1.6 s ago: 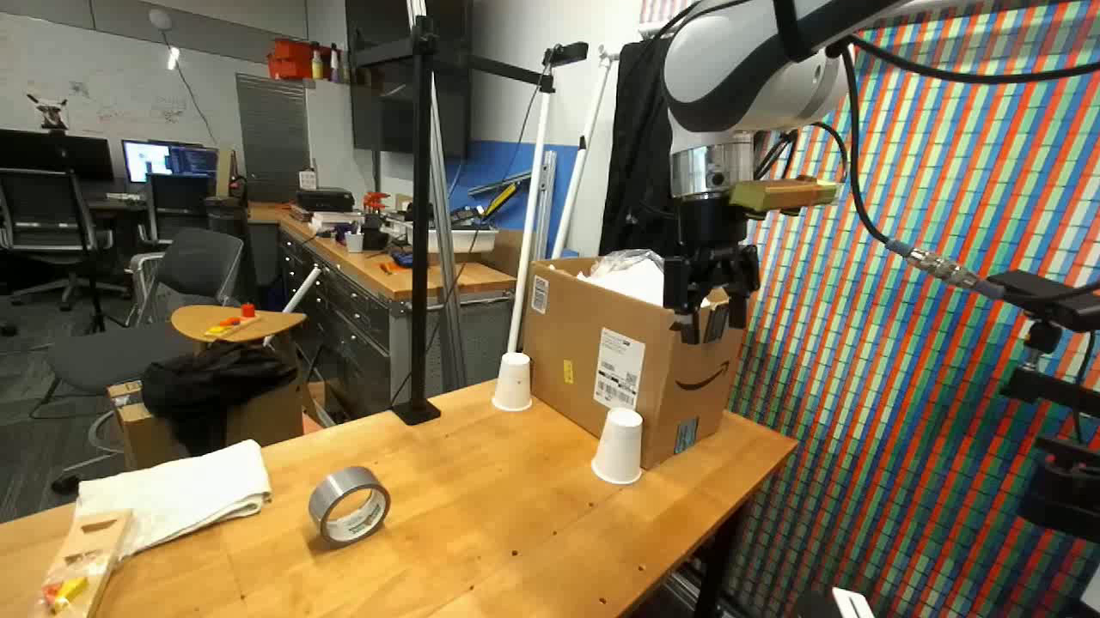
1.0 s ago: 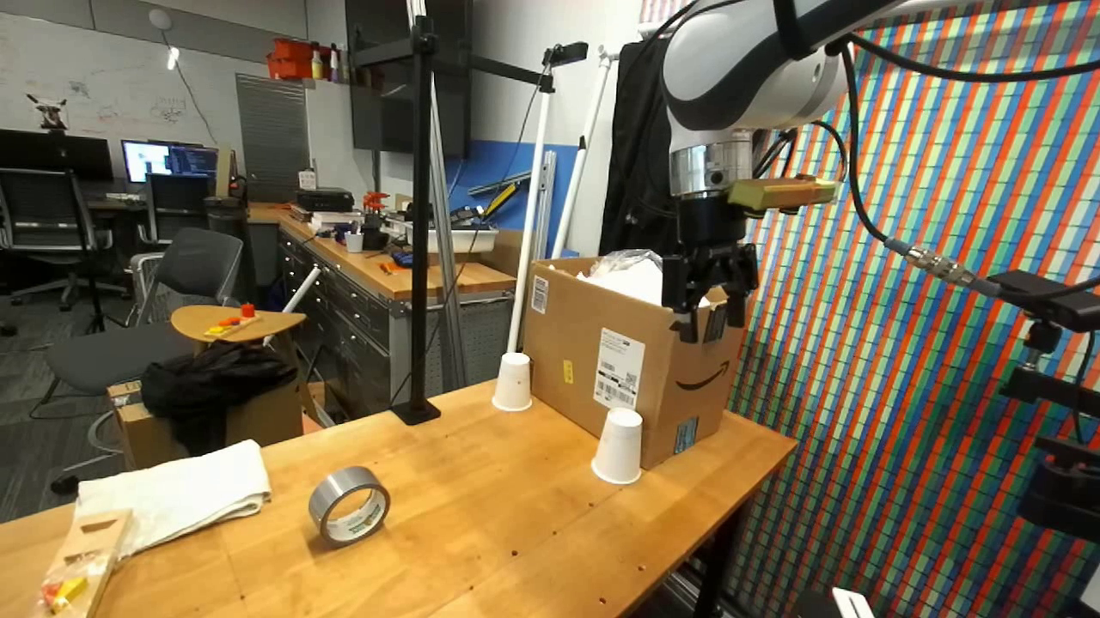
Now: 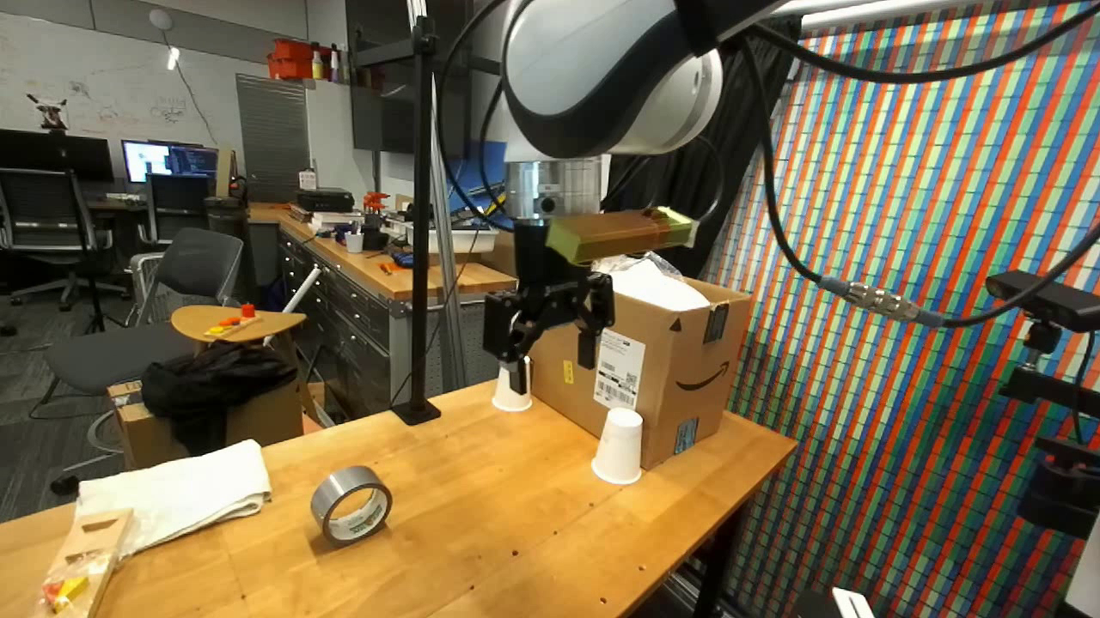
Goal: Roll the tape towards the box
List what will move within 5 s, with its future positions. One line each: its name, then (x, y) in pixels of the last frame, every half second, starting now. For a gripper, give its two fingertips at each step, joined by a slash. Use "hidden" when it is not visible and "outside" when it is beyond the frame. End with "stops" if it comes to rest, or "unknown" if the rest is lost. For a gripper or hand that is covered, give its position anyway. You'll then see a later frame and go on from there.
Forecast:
silver duct tape roll: (351, 505) (351, 505) (351, 505) (351, 505) (351, 505) (352, 504) (354, 503) (363, 500) (377, 494) (383, 493) (398, 489)
gripper: (586, 366)/(523, 389) (488, 373)/(418, 402) (421, 366)/(348, 392) (357, 400)/(279, 428) (315, 446)/(231, 475) (305, 487)/(221, 516) (301, 510)/(218, 540) (321, 500)/(245, 528) (336, 488)/(265, 514) (339, 490)/(268, 516) (353, 490)/(284, 516)

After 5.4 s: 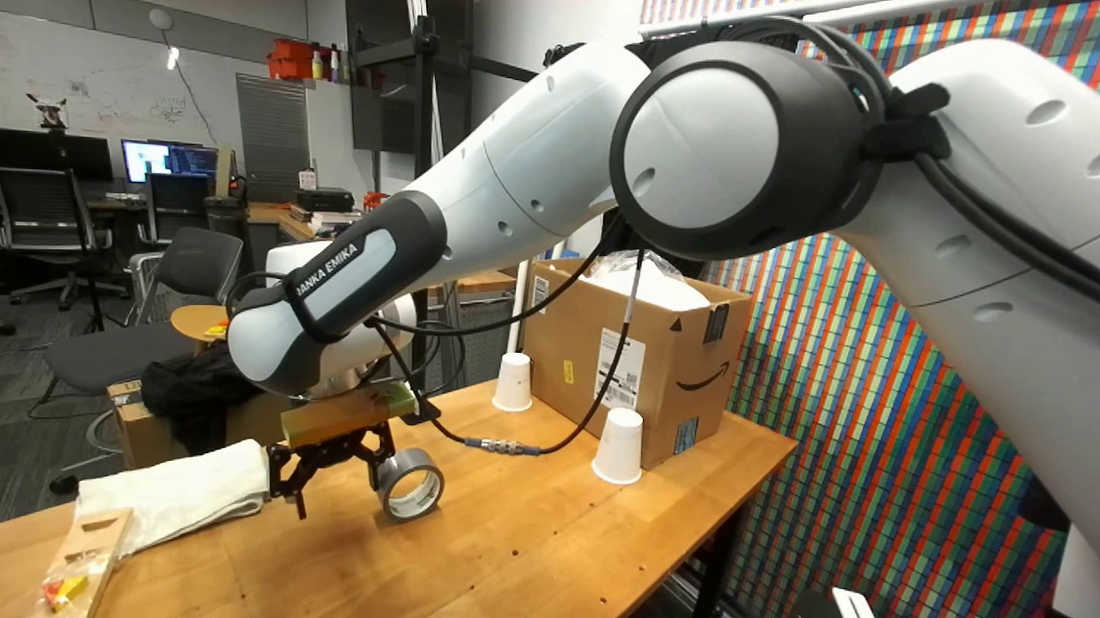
silver duct tape roll: (409, 486) (440, 476) (473, 464) (489, 458) (511, 449) (534, 439) (550, 433) (551, 433) (554, 432) (562, 430) (572, 426)
gripper: (372, 487)/(305, 513) (396, 486)/(331, 512) (424, 489)/(363, 514) (467, 474)/(413, 497) (477, 469)/(425, 490) (485, 465)/(434, 485) (504, 456)/(456, 475) (522, 449)/(476, 466) (528, 439)/(485, 455) (548, 434)/(507, 448) (557, 431)/(516, 444)

